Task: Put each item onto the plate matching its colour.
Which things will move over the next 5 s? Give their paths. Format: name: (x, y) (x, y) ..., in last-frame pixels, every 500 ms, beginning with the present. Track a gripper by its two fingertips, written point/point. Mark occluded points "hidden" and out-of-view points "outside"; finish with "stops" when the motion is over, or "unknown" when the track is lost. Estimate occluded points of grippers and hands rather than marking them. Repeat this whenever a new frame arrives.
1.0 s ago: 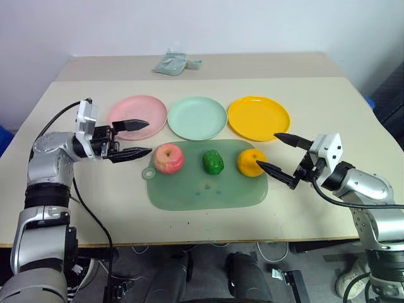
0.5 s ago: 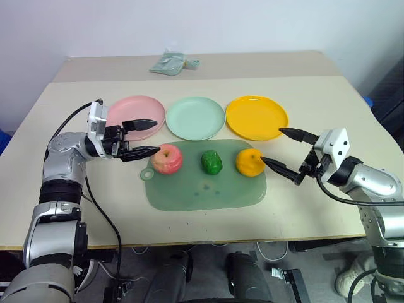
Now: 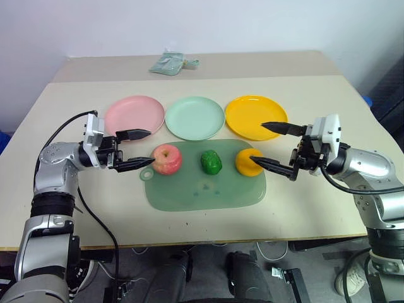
pink-red apple: (167, 158) (167, 158) (165, 150) (143, 110) (133, 116) (131, 120) stops
bumpy green lime: (211, 162) (211, 162) (211, 162) (211, 162) (211, 162) (211, 162) (211, 162) (211, 162) (212, 161) (199, 136) (184, 108)
left gripper: (151, 133)/(155, 159) (165, 142)/(171, 168) (166, 135)/(173, 156) (136, 98)/(155, 112) (124, 104)/(147, 112) (135, 81)/(158, 96) (180, 119)/(186, 145) (207, 138)/(211, 167) (213, 145)/(218, 172) (195, 128)/(206, 143) (174, 103)/(194, 110)
right gripper: (261, 124)/(249, 157) (251, 126)/(242, 160) (253, 126)/(242, 159) (255, 100)/(237, 131) (247, 106)/(229, 134) (248, 109)/(231, 138) (247, 113)/(232, 143) (249, 118)/(235, 149) (252, 129)/(239, 158) (251, 121)/(236, 149) (249, 112)/(231, 138)

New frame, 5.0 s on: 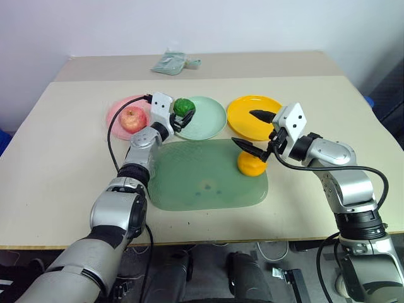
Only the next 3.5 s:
bumpy green lime: (184, 108) (186, 120) (187, 130) stops
yellow-orange fruit: (250, 162) (250, 162) (250, 162) (250, 162) (248, 159) (253, 109) (265, 114) (276, 119)
left gripper: (174, 103)/(194, 110) (181, 114)/(193, 131) (179, 130)/(182, 156) (176, 138)/(177, 164) (176, 138)/(177, 165) (187, 124)/(199, 145) (182, 129)/(190, 152) (177, 135)/(181, 160)
right gripper: (249, 112)/(231, 138) (250, 125)/(235, 150) (251, 136)/(237, 161) (251, 146)/(239, 169) (250, 145)/(239, 163) (259, 97)/(241, 110) (260, 116)/(246, 138) (262, 134)/(251, 166)

